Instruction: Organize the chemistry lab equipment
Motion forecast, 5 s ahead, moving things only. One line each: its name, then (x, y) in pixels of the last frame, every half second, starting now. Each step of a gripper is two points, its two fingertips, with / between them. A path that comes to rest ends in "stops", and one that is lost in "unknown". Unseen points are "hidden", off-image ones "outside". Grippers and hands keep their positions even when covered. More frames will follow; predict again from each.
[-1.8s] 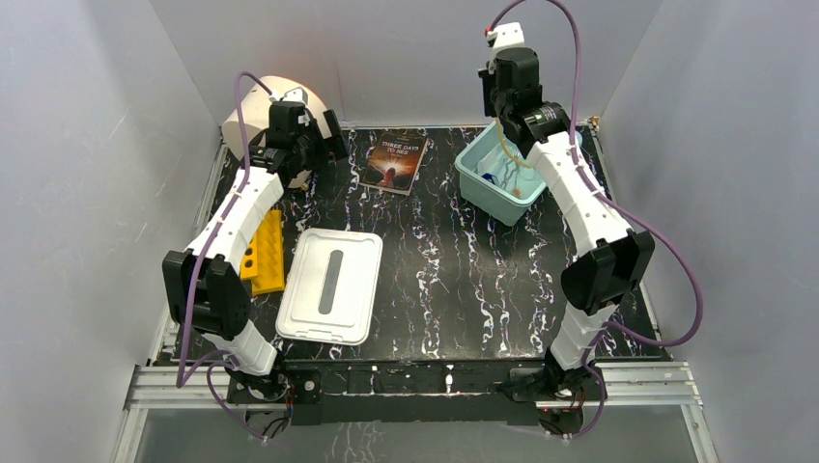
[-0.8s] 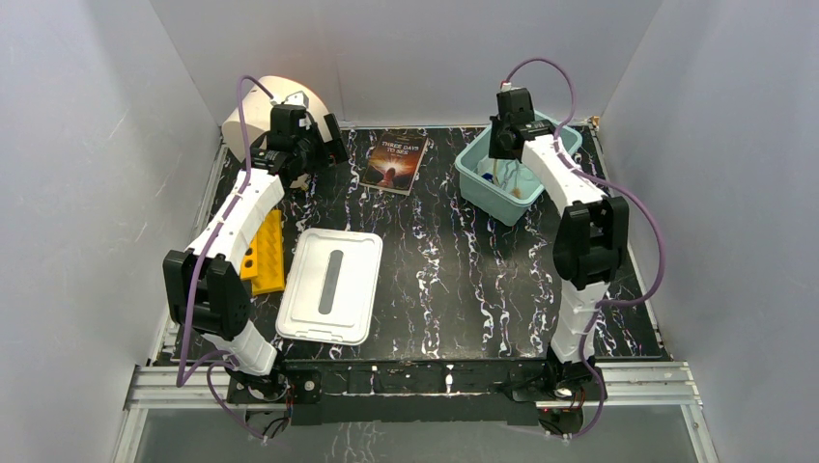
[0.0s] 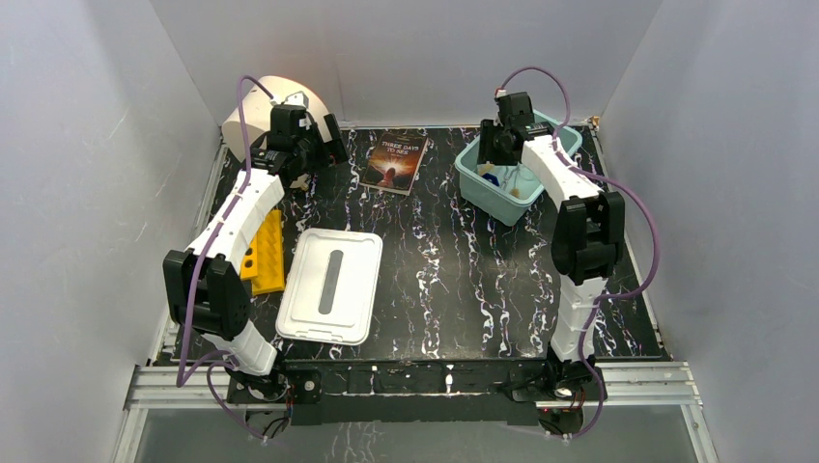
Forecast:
tan rubber tubing: (486, 168) (485, 168) (468, 179) (453, 188) (457, 181) stops
teal plastic bin: (514, 169) (514, 169) (497, 179) (482, 188) stops
white bin lid: (330, 285) (330, 285) (330, 285) (330, 285) (330, 285) (330, 285) (330, 285) (330, 285) (338, 284) (361, 276) (374, 271)
robot's left gripper: (312, 164)/(347, 152) (318, 177)/(352, 165) (321, 184)/(354, 174) (321, 186)/(355, 177) (297, 145)/(335, 135) (253, 122)/(297, 107) (258, 132)/(302, 119) (265, 139)/(309, 127) (268, 142)/(312, 130) (281, 168)/(321, 155) (297, 231)/(331, 220)
robot's right gripper: (479, 162)/(494, 163) (462, 167)/(477, 167) (443, 193)/(458, 192) (443, 188)/(461, 185) (389, 186)/(408, 180) (370, 230)/(390, 226) (368, 257)/(384, 254) (371, 262)/(384, 260) (374, 259)/(381, 259) (400, 246)/(405, 245) (406, 240)/(413, 239)

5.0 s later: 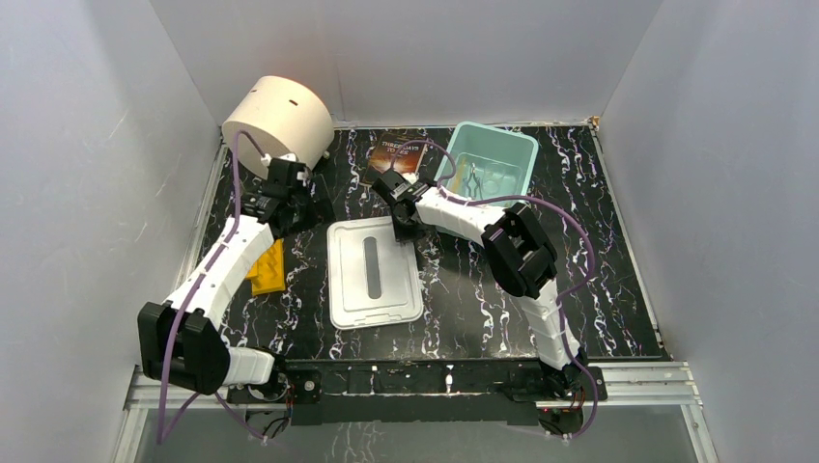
white bin lid: (374, 271) (377, 272) (375, 271) (373, 264) (372, 257) (370, 250) (352, 227) (367, 178) (405, 136) (418, 125) (430, 137)
robot's left gripper: (296, 228)/(331, 216) (306, 256)/(338, 244) (318, 276)/(346, 262) (321, 276)/(349, 261) (335, 255)/(356, 243) (346, 242)/(350, 239) (336, 210)/(340, 208) (352, 158)/(356, 156) (381, 118)/(383, 115) (389, 106)/(390, 103) (394, 124)/(397, 114)
robot's right gripper: (406, 240)/(413, 239) (409, 239)/(413, 239) (406, 237)/(411, 236) (400, 230)/(404, 229) (396, 224)/(400, 223) (388, 224)/(392, 223) (373, 188)/(394, 187) (423, 133)/(444, 137) (441, 132)/(455, 146) (454, 124)/(456, 130) (465, 129)/(464, 132)

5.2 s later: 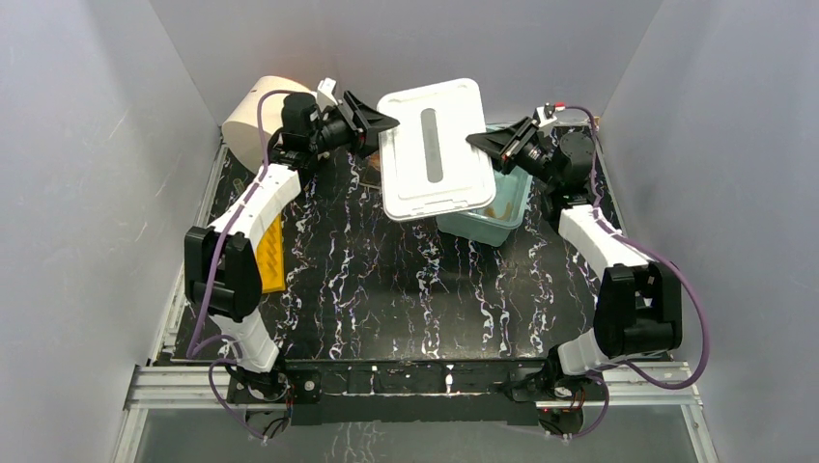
white bin lid: (435, 148) (462, 156) (482, 157) (485, 164) (485, 168) (485, 170) (485, 170) (485, 170) (489, 171) (487, 170) (479, 166)
robot's left gripper: (391, 137)/(398, 122) (386, 157)/(399, 135) (386, 163)/(401, 143) (404, 173)/(423, 157) (413, 180)/(434, 167) (416, 182)/(437, 169) (419, 188)/(440, 176) (421, 193)/(443, 182) (423, 193)/(445, 183) (425, 191)/(441, 183) (414, 185)/(436, 178)
robot's right gripper: (468, 136)/(468, 139) (493, 145)/(493, 149) (517, 149)/(516, 153) (518, 160)/(518, 163) (518, 162)/(519, 171) (522, 165)/(528, 179) (527, 173)/(539, 189) (520, 180)/(533, 195) (524, 185)/(532, 194) (519, 181)/(524, 186) (511, 176)/(517, 181)

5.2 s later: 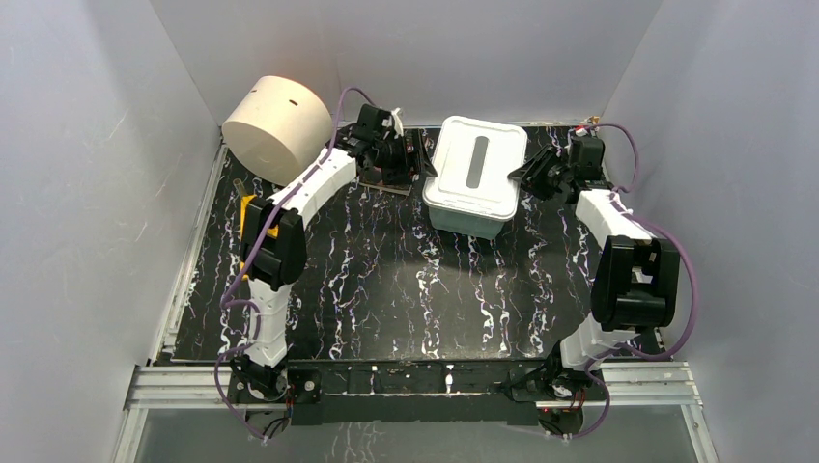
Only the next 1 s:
robot's left gripper: (412, 182)/(436, 175) (380, 169)/(414, 165) (313, 186)/(354, 180)
robot's right gripper: (510, 175)/(518, 183) (523, 169)/(543, 183) (541, 200)/(575, 213)

